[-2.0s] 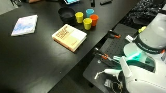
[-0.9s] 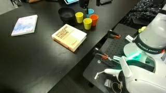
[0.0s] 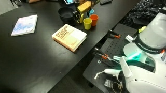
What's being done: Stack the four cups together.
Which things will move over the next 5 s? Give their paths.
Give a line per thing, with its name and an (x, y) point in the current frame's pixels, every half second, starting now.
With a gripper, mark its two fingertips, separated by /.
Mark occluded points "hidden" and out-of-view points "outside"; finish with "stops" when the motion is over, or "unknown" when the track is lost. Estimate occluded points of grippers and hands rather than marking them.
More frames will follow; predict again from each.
yellow plastic cup: (88, 24) (88, 24) (88, 24) (88, 23) (88, 20) (86, 12) (84, 4) (88, 2) (91, 2) (90, 6) (90, 9)
gripper: (87, 16)/(79, 22) (88, 21)/(79, 25) (86, 22)/(81, 24) (85, 23)/(85, 23) (84, 22)/(84, 22) (79, 15)/(78, 15) (80, 3)/(80, 4) outside (88, 2)/(87, 2) (87, 7)/(87, 7) (87, 9)/(85, 9)

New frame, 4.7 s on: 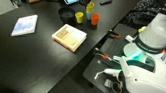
yellow plastic cup: (90, 8) (90, 10) (90, 12) stops
orange plastic cup: (95, 19) (95, 19) (95, 19) (95, 19) (95, 19) (95, 19) (95, 20) (96, 17) (91, 9) (88, 4) (88, 4)
gripper: (86, 8)/(86, 8) (88, 8)/(83, 9) (93, 4)/(84, 8) (99, 9)/(90, 13) (98, 15)/(89, 18) (95, 19)/(89, 21) (92, 20)/(91, 20) (93, 18)/(92, 18) (87, 8)/(87, 9) (84, 2)/(83, 2) (85, 3)/(84, 3)

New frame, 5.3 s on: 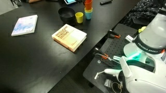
orange plastic cup: (88, 4) (88, 8) stops
yellow plastic cup: (79, 18) (79, 18) (79, 18) (79, 18) (79, 18) (79, 18) (79, 18) (79, 18) (80, 16) (80, 15) (78, 7)
gripper: (85, 4)/(84, 4) (86, 5)/(84, 6) (86, 4)/(79, 8) (83, 11)/(75, 15) (81, 15)/(74, 20) (80, 17)/(73, 21) (79, 16)/(72, 20) (77, 18)/(73, 21) (77, 18)/(76, 18) (77, 16)/(77, 16) (74, 8)/(73, 8)

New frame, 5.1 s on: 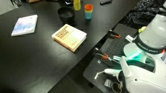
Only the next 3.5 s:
yellow plastic cup: (77, 5) (82, 1) hidden (90, 0) (90, 1) (89, 4) (87, 4) (90, 7)
gripper: (73, 4)/(73, 5) outside outside outside outside/(86, 0) (85, 3)/(85, 4) (83, 4)/(83, 4) (86, 2)/(82, 5)

